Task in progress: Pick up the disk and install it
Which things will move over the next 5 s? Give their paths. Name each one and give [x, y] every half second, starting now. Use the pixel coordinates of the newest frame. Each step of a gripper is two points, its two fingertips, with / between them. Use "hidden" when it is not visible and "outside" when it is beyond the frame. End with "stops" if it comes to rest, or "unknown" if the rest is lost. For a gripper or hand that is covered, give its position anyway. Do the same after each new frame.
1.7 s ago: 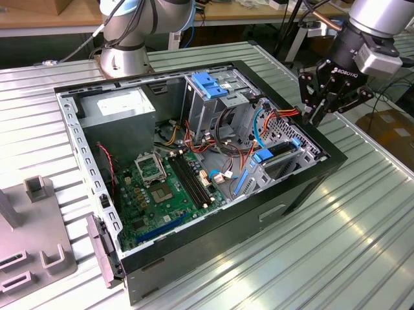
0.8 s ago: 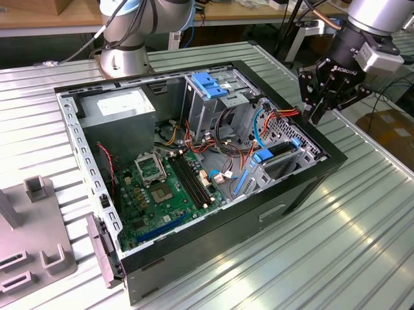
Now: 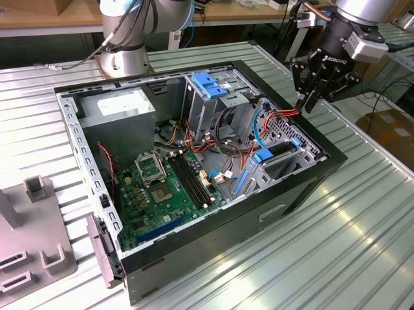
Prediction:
gripper: [301, 109]/[309, 111] [295, 104]/[303, 105] [294, 104]/[305, 105] [294, 104]/[305, 105] [294, 104]/[305, 105] [294, 104]/[305, 105] [294, 105]/[305, 106] [294, 105]/[305, 106] [293, 108]/[304, 108] [296, 108]/[300, 108] [298, 108]/[301, 108]

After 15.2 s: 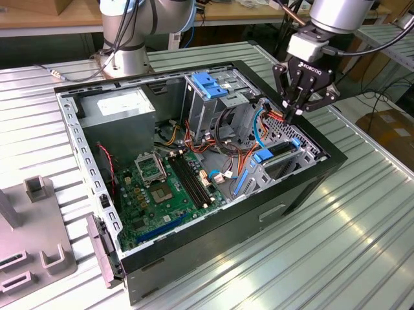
black SATA power connector: [287, 120] [285, 121] [284, 121] [280, 123] [281, 125] [281, 127] [281, 127] [282, 127] [285, 130] [286, 132] [286, 134]
gripper: [288, 117]/[291, 119] [287, 117]/[290, 119] [286, 118]/[289, 120] [283, 120]/[285, 122] [283, 122]/[285, 124] [284, 123]/[286, 125] [284, 123]/[286, 125] [284, 123]/[286, 125] [286, 126]/[289, 129] [289, 129]/[292, 131] [290, 131]/[292, 134]

